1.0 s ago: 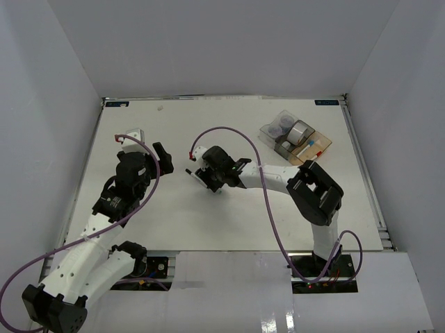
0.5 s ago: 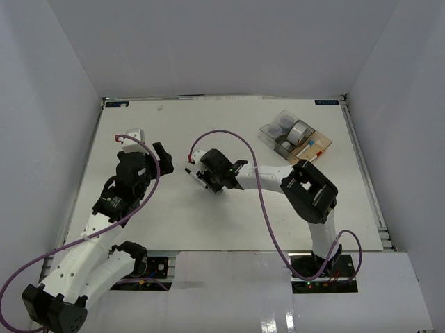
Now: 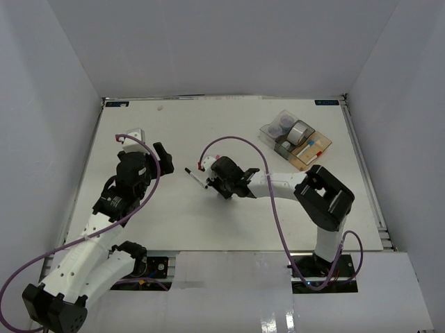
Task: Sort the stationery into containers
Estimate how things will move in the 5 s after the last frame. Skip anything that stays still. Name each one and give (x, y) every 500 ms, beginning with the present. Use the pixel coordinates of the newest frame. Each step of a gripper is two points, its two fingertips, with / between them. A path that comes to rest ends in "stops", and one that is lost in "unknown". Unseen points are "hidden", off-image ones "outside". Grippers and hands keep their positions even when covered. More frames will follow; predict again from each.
green-capped marker: (220, 187) (236, 174) hidden (313, 155) stops
pink-capped marker: (215, 169) (215, 169) (215, 169) (215, 169) (215, 169) (215, 169) (215, 169) (217, 168) (259, 157) (297, 151) (309, 151)
robot's right gripper: (220, 191)/(222, 189) (238, 176)/(240, 174) (304, 151)/(306, 152) (308, 142)/(312, 145) (296, 139)/(305, 143) (227, 140)/(237, 140) (210, 160)/(219, 158) (217, 164)/(219, 164) (256, 161)/(258, 162) (307, 143)/(309, 144) (310, 142)/(315, 145)

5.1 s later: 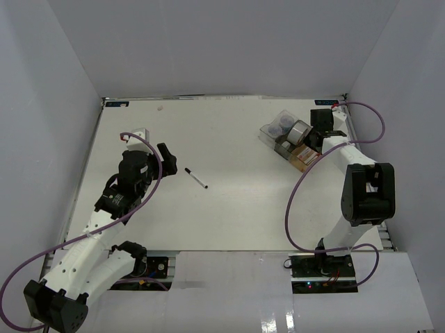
black-capped marker: (196, 178) (196, 178) (196, 178) (196, 178) (197, 178) (215, 182) hidden (308, 153) stops
robot's left gripper: (153, 161)/(174, 157) (152, 161)/(174, 157) (145, 159)/(167, 154) (141, 157)/(163, 152) (143, 158)/(165, 153) (144, 158)/(166, 153) (145, 158)/(167, 154) (145, 158)/(167, 154) (146, 158)/(168, 154) (145, 155)/(168, 152) (133, 157)/(157, 156)
robot's right gripper: (310, 142)/(315, 145) (285, 134)/(295, 137) (200, 160)/(208, 154) (184, 175)/(191, 168) (193, 179)/(196, 176) (220, 176)/(221, 175) (298, 143)/(299, 144) (307, 146)/(313, 149) (313, 128)/(325, 135) (345, 127)/(377, 131) (339, 163)/(371, 163)

